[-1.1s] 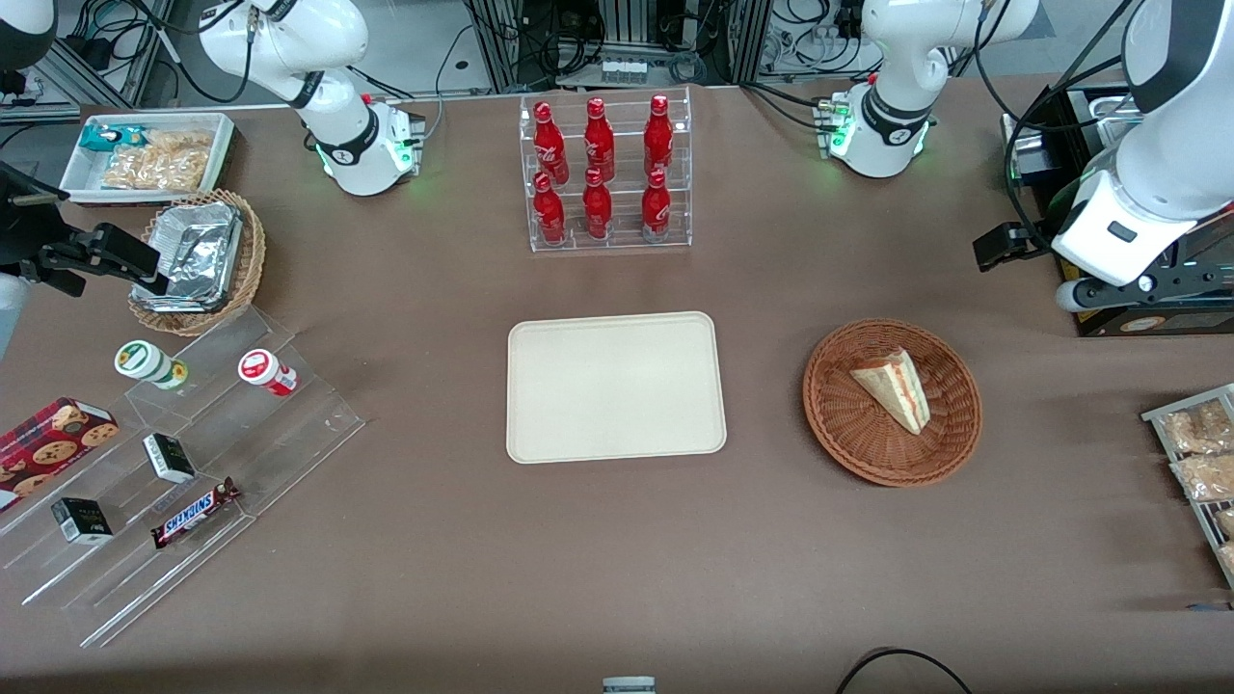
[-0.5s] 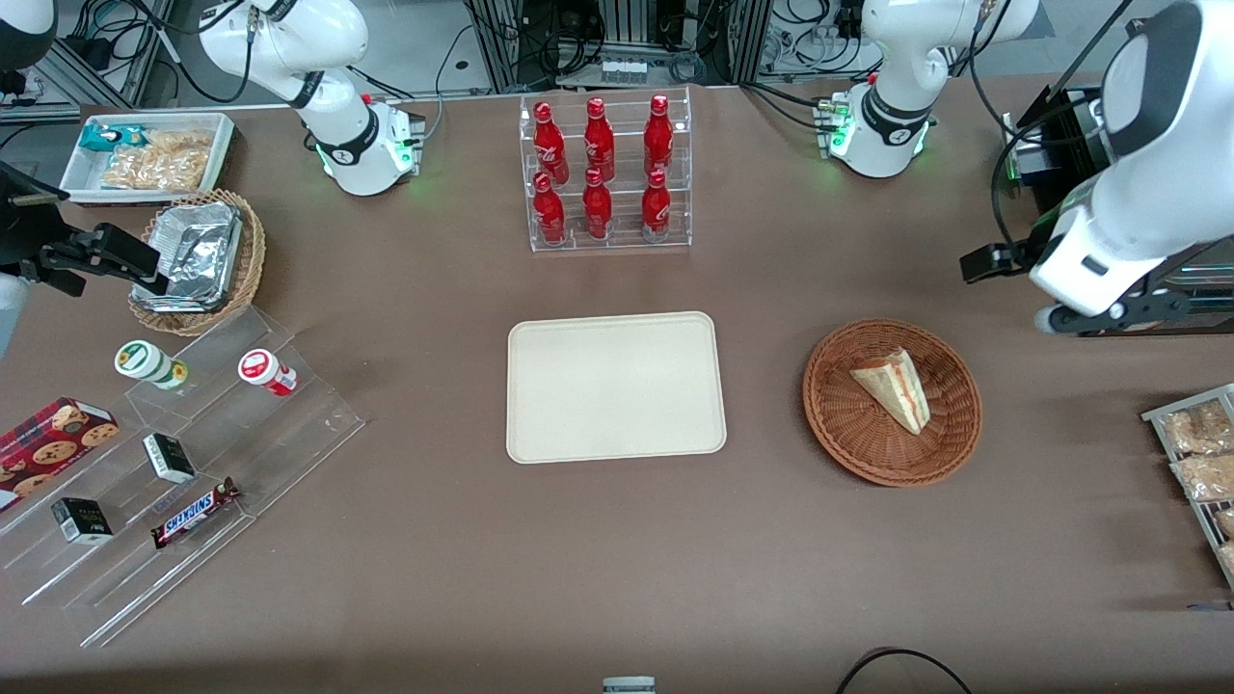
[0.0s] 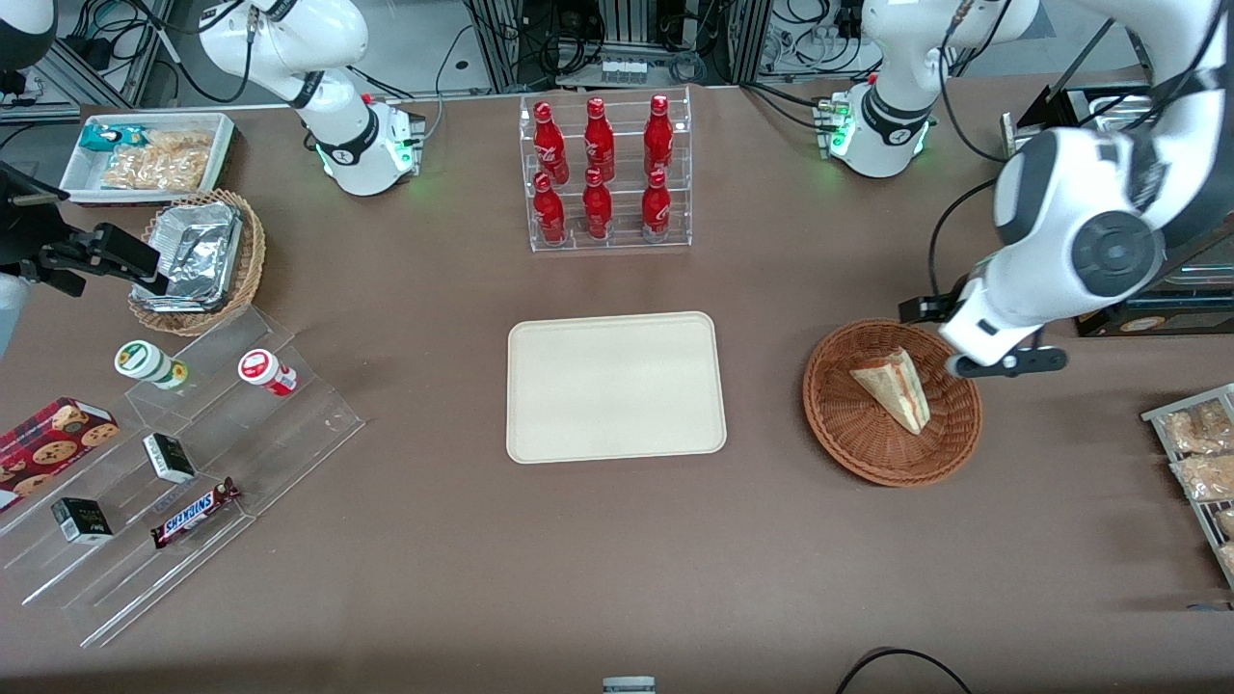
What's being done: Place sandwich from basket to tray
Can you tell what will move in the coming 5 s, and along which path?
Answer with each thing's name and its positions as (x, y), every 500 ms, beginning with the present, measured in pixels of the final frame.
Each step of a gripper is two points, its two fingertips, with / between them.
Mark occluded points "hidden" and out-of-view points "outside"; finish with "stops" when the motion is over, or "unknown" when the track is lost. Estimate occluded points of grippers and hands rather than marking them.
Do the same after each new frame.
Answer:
triangular sandwich: (895, 389) (895, 389) (895, 389) (895, 389) (895, 390) (890, 393) (850, 383) (757, 377) (677, 373) (632, 377) (619, 382)
gripper: (914, 317)/(977, 310) (885, 348)/(940, 338) (880, 385)/(918, 353) (873, 390)/(909, 356) (884, 387)/(902, 368) (890, 376)/(900, 369) (850, 360)/(859, 358) (755, 351)/(764, 350) (667, 342)/(675, 341) (626, 354)/(634, 353) (612, 364)/(622, 363)

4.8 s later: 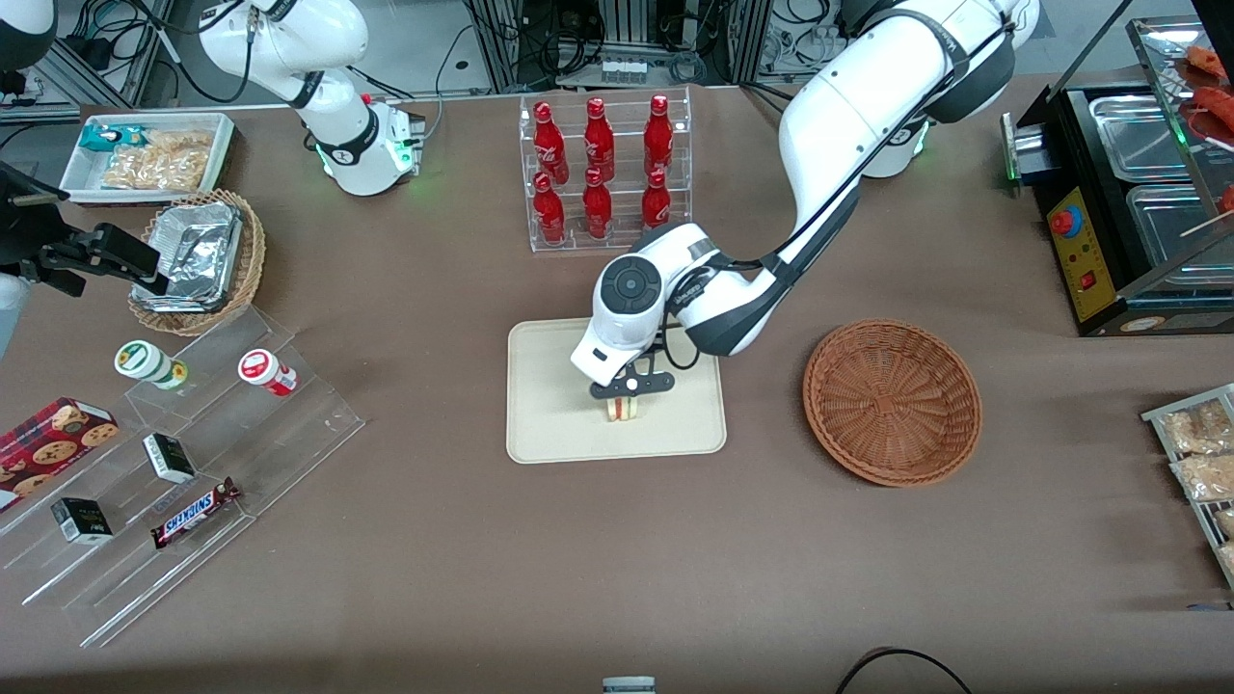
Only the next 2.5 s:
gripper: (617, 362)/(625, 361) (598, 370)/(629, 366) (627, 356)/(684, 344) (716, 357)/(774, 339) (825, 349)/(890, 336) (900, 299)/(971, 295)

